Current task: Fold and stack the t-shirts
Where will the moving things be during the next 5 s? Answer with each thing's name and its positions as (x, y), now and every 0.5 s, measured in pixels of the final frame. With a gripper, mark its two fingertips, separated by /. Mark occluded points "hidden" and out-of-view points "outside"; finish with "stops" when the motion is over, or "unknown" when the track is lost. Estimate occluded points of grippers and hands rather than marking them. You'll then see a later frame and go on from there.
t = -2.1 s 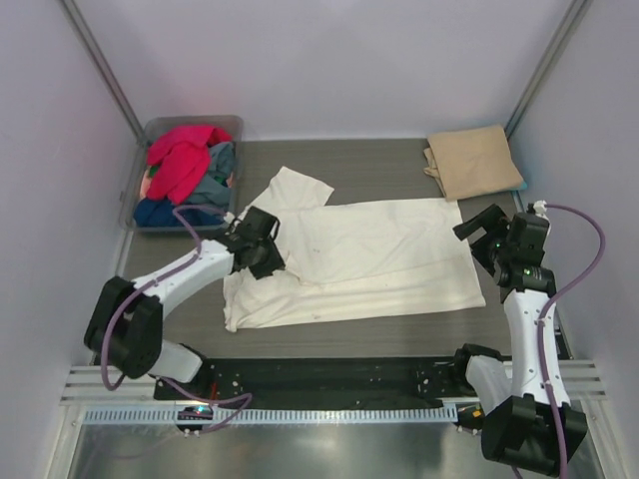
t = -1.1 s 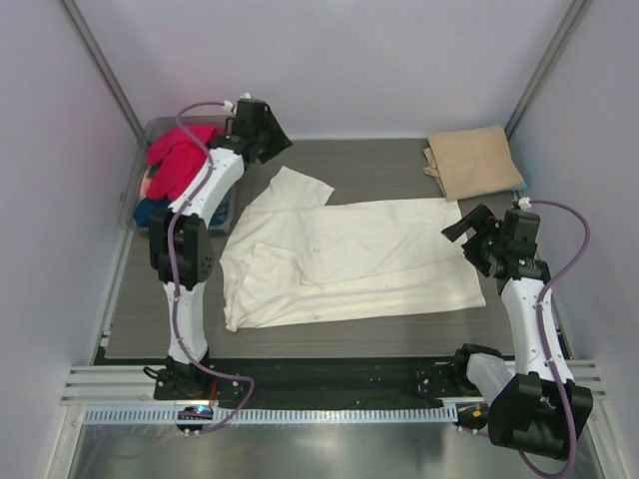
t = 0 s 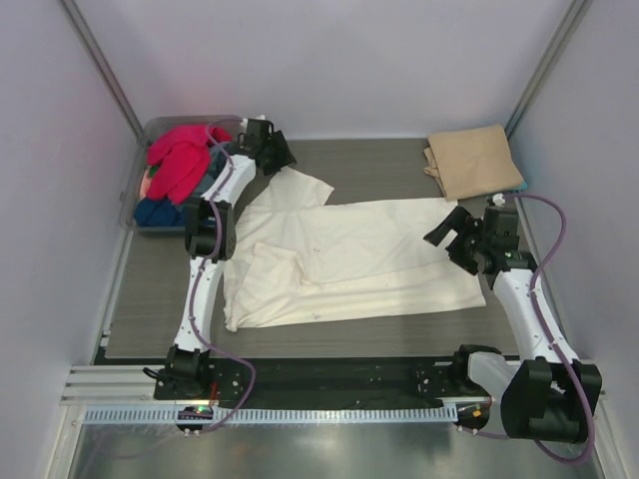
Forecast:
robot's left gripper: (281, 168)/(295, 161) (287, 169)/(300, 164) (297, 171)/(297, 171) (296, 183)/(296, 183) (299, 197)/(299, 197) (293, 209)/(293, 209) (285, 209)/(285, 209) (285, 213)/(285, 213) (285, 213)/(285, 213) (287, 217)/(287, 217) (286, 223)/(286, 223)
robot's right gripper: (426, 238)/(450, 256) (424, 237)/(448, 256) (425, 237)/(449, 256) (446, 198)/(465, 213) (442, 204)/(461, 214) (407, 225)/(427, 234) (423, 194)/(446, 202) (442, 208)/(462, 216) (448, 197)/(460, 202) (436, 196)/(454, 204) (432, 205)/(438, 207)

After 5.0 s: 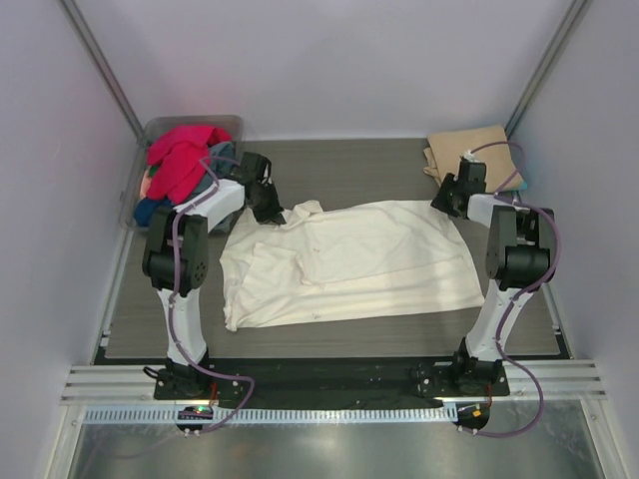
cream t-shirt: (347, 263) (347, 262) (349, 261) (353, 269) (356, 278) (351, 281) (349, 283) (336, 278) (321, 277) stops
robot's left gripper: (286, 223)/(286, 223) (284, 221)/(284, 221) (276, 178)/(276, 178) (272, 222)/(272, 222) (255, 259)/(255, 259) (241, 298)/(261, 293) (257, 284)/(275, 279) (276, 257)/(288, 254) (311, 190)/(324, 186) (240, 146)/(266, 139) (230, 255)/(253, 249)
robot's right gripper: (432, 204)/(440, 207) (432, 208)/(433, 208) (443, 187)/(444, 187) (455, 204)/(456, 205) (458, 222)/(459, 223) (460, 232)/(484, 254) (417, 235)/(440, 249) (382, 263)/(406, 274) (265, 319)/(294, 315) (313, 216)/(343, 214) (291, 197)/(316, 196)

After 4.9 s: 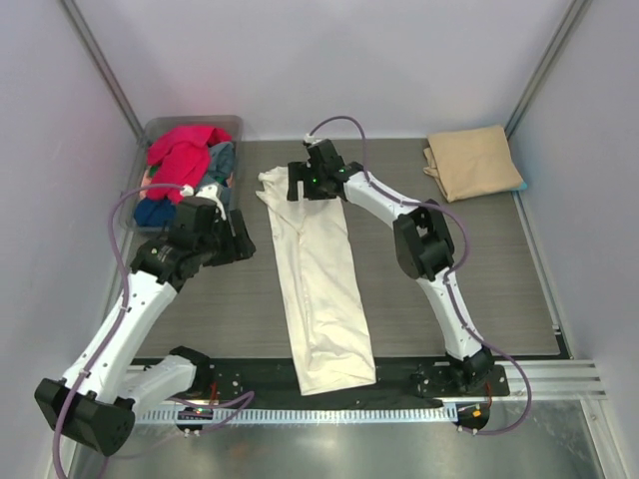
cream t-shirt: (319, 278) (329, 254) (335, 234) (335, 234) (335, 234) (335, 234) (337, 237) (338, 230) (338, 206) (338, 201) (337, 199)
robot's left gripper: (231, 252)/(254, 247) (234, 256)/(256, 250) (265, 271)/(285, 267) (279, 310)/(294, 305) (289, 325)/(303, 320) (304, 322)/(310, 320) (302, 326)/(302, 326) (307, 297)/(307, 297) (305, 234)/(305, 234) (307, 202)/(307, 202) (309, 198)/(309, 198)
robot's right gripper: (289, 197)/(315, 195) (321, 161)/(344, 166) (331, 146)/(352, 153) (363, 199)/(389, 207) (366, 316)/(386, 321) (362, 315)/(370, 317) (374, 326)/(374, 326) (375, 304)/(375, 304) (378, 239)/(378, 239) (374, 208)/(374, 208) (371, 205)/(371, 205)

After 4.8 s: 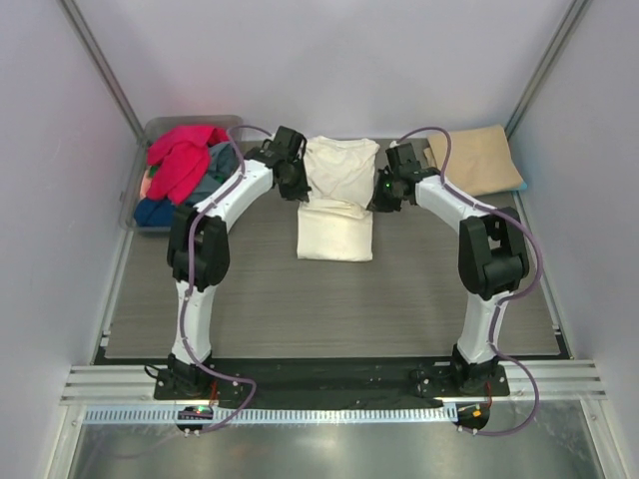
cream t-shirt: (337, 199) (337, 199) (337, 199) (337, 199) (337, 201) (335, 204) (335, 204) (335, 204) (337, 218) (336, 243) (344, 247)
robot's left gripper: (307, 199)/(307, 199) (302, 183)/(315, 178) (286, 176)/(300, 168) (306, 246)/(319, 241) (305, 263)/(317, 259) (298, 262)/(313, 256) (296, 274)/(309, 269) (311, 266)/(311, 266) (310, 277)/(310, 277) (311, 293)/(311, 293) (290, 243)/(290, 243)
robot's right gripper: (371, 208)/(371, 208) (371, 196)/(390, 203) (372, 184)/(391, 190) (332, 212)/(349, 213) (337, 157)/(355, 158) (362, 218)/(383, 220) (362, 261)/(378, 265) (363, 264)/(366, 265) (372, 273)/(374, 274) (385, 282)/(386, 282) (383, 237)/(385, 238)

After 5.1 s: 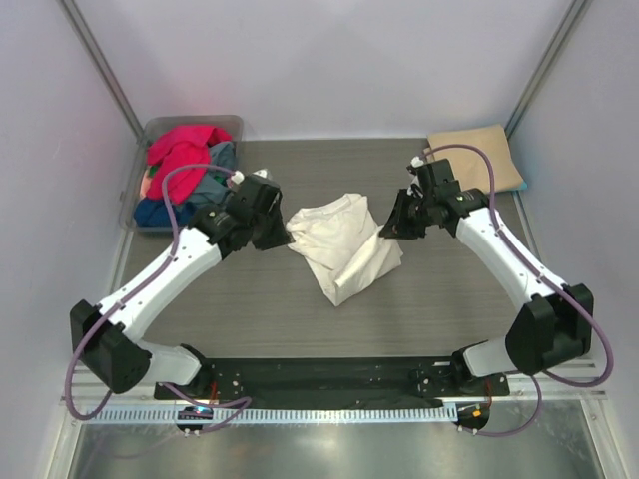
cream t-shirt: (345, 247) (345, 238) (345, 229) (345, 221) (345, 221) (345, 221) (345, 221) (337, 219) (325, 211) (318, 208) (316, 209)
robot's left gripper: (290, 241)/(291, 241) (303, 267)/(312, 266) (296, 261)/(305, 260) (302, 246)/(315, 242) (314, 234)/(324, 230) (314, 228)/(324, 224) (320, 223)/(320, 223) (301, 213)/(301, 213) (287, 193)/(287, 193) (278, 188)/(278, 188) (269, 167)/(283, 161)
robot's right gripper: (382, 235)/(384, 235) (371, 223)/(372, 223) (348, 187)/(350, 188) (341, 183)/(342, 184) (347, 180)/(348, 181) (346, 182)/(347, 182) (346, 183)/(347, 184) (347, 181)/(348, 181) (333, 166)/(334, 167) (322, 167)/(334, 178) (334, 157)/(350, 168)

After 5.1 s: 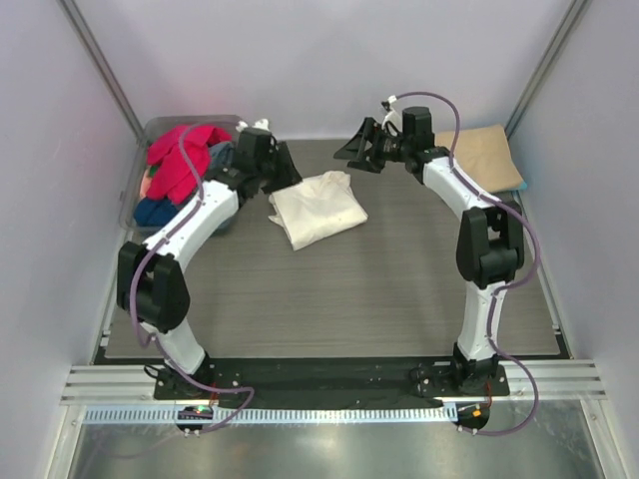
cream t-shirt: (316, 209) (318, 209) (316, 212) (316, 212) (315, 212) (315, 219) (318, 228) (414, 194) (456, 169) (460, 157) (464, 161)
robot's left gripper: (287, 183)/(299, 178) (314, 232)/(322, 229) (293, 232)/(303, 231) (256, 205)/(275, 203) (225, 261)/(248, 259) (205, 266)/(231, 261) (206, 266)/(233, 262) (212, 267)/(238, 263) stops
robot's right gripper: (335, 158)/(347, 165) (340, 222)/(345, 226) (330, 265)/(339, 268) (350, 185)/(371, 192) (340, 184)/(359, 192) (312, 200)/(316, 201) (336, 203)/(336, 203) (420, 163)/(422, 163) (467, 123)/(469, 123) (466, 119)/(468, 119) (476, 124)/(478, 123)

